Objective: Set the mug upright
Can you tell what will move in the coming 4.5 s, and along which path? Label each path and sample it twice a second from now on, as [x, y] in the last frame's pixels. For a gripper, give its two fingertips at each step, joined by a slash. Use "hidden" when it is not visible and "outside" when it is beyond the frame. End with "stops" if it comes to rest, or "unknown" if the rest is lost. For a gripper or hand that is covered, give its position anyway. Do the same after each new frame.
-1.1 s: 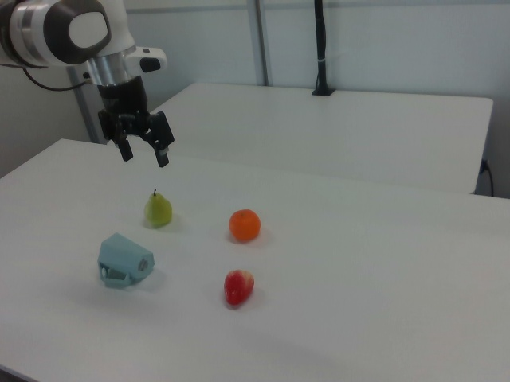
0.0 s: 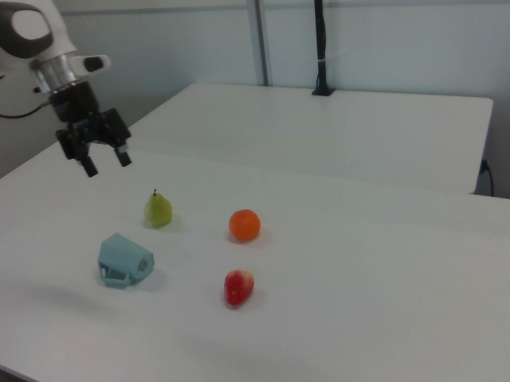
light blue mug: [125, 260] [125, 260] [125, 260] [124, 258] [123, 254] [124, 251] [128, 247] [132, 243] [138, 242] [141, 242]
robot gripper: [92, 175]/[126, 164] [91, 207]/[115, 192] [90, 240]/[104, 220] [102, 246]/[112, 231] [117, 246]/[124, 239] [128, 246]/[134, 243] [136, 244]/[142, 243] [143, 242]/[150, 242] [140, 239]/[164, 240] [138, 237]/[172, 240]

